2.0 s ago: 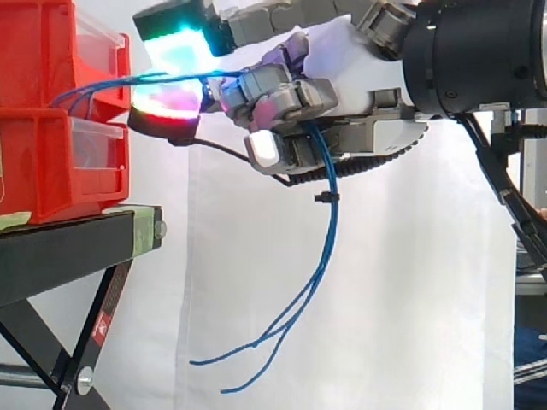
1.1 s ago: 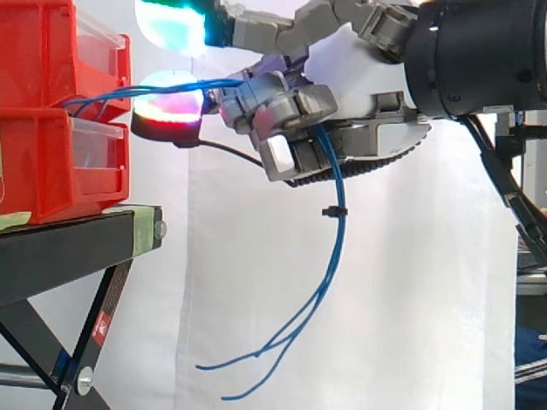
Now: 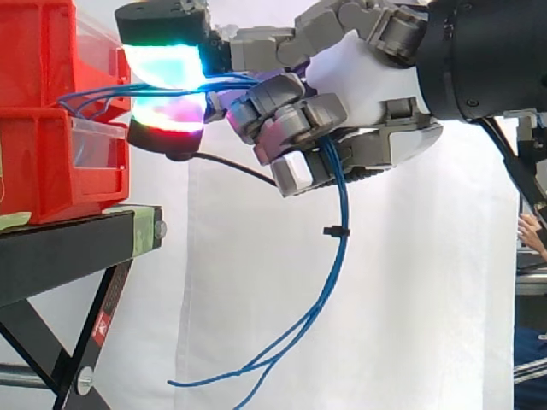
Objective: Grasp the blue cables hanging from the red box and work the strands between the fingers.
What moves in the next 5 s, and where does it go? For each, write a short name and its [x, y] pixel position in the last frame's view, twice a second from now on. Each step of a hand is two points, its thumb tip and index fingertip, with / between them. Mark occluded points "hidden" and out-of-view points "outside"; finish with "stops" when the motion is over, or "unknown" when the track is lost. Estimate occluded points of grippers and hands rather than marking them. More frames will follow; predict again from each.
blue cable bundle: [343, 193] [345, 198] [350, 205] [350, 212] [351, 218] [352, 224] [353, 223] [355, 222] [362, 229] [360, 222] [366, 220]
five-fingered robot hand: [161, 74]/[168, 101] [171, 87]/[161, 111] [167, 91]/[159, 115] [166, 98]/[162, 125] [165, 106]/[164, 134] [166, 111]/[169, 140] [174, 101]/[180, 133] [182, 92]/[191, 126] [197, 97]/[208, 132] [198, 93]/[209, 127] [213, 102]/[223, 133]

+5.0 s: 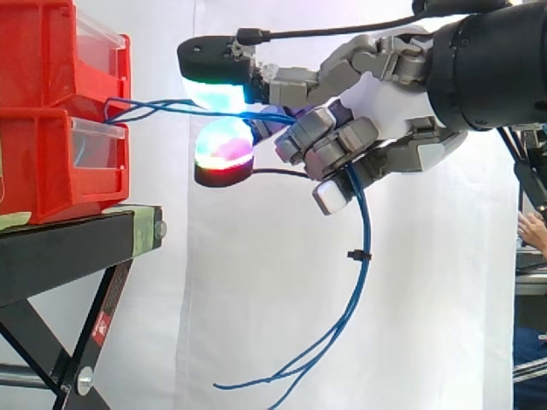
blue cable bundle: [366, 220] [369, 194] [366, 178] [358, 173] [349, 171] [340, 168] stops
five-fingered robot hand: [213, 102]/[223, 133] [207, 95]/[213, 119] [196, 80]/[201, 103] [186, 72]/[190, 94] [181, 70]/[178, 92] [175, 69]/[167, 90] [161, 47]/[168, 74] [154, 22]/[168, 67] [157, 60]/[167, 74] [157, 55]/[167, 74] [158, 54]/[167, 74]

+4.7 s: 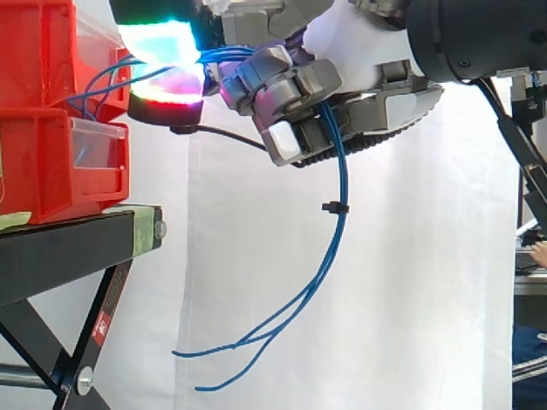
five-fingered robot hand: [157, 53]/[168, 73] [159, 55]/[167, 75] [161, 56]/[166, 77] [162, 58]/[166, 79] [162, 59]/[166, 79] [173, 71]/[165, 83] [160, 51]/[163, 68] [160, 51]/[163, 68] [161, 52]/[164, 69] [162, 53]/[166, 70] [159, 43]/[166, 64]

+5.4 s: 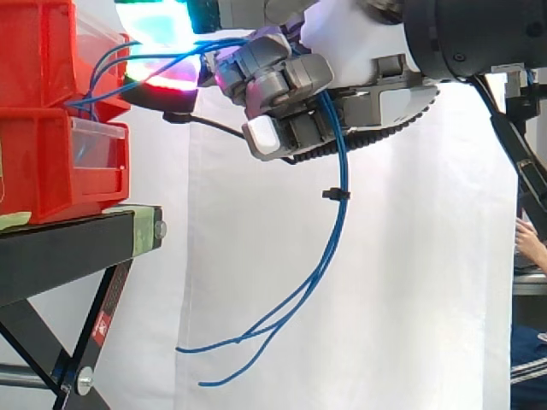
five-fingered robot hand: [155, 32]/[166, 57] [154, 26]/[168, 53] [154, 19]/[169, 49] [158, 0]/[174, 37] [156, 0]/[174, 37] [154, 4]/[170, 44] [151, 7]/[167, 50] [152, 34]/[165, 59] [157, 51]/[164, 65] stops

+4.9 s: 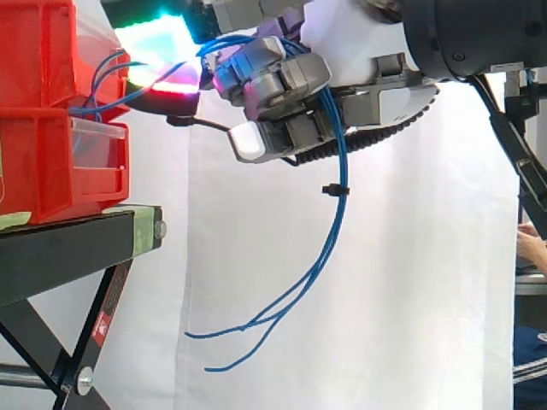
blue cable bundle: [343, 152] [349, 149] [352, 146] [351, 138] [350, 132] [350, 129] [352, 129] [354, 130] [353, 130] [360, 138] [362, 142]
five-fingered robot hand: [157, 49]/[164, 65] [165, 56]/[163, 70] [168, 60]/[155, 69] [173, 70]/[146, 70] [175, 74]/[140, 69] [175, 72]/[138, 67] [169, 56]/[136, 62] [161, 18]/[144, 49] [160, 0]/[150, 40] [172, 1]/[159, 51] [178, 3]/[167, 58]

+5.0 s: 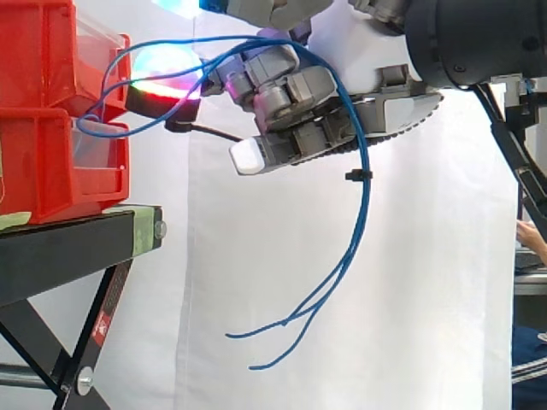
blue cable bundle: [362, 142] [367, 137] [367, 132] [364, 128] [365, 130] [366, 136] [369, 145] [368, 145] [363, 143] [358, 141] [356, 139]
five-fingered robot hand: [178, 3]/[167, 58] [176, 16]/[179, 63] [175, 27]/[183, 64] [172, 16]/[183, 58] [169, 21]/[188, 60] [169, 23]/[190, 64] [169, 47]/[190, 74] [167, 55]/[182, 75] [167, 49]/[171, 64] [167, 44]/[160, 53] [168, 40]/[154, 46]

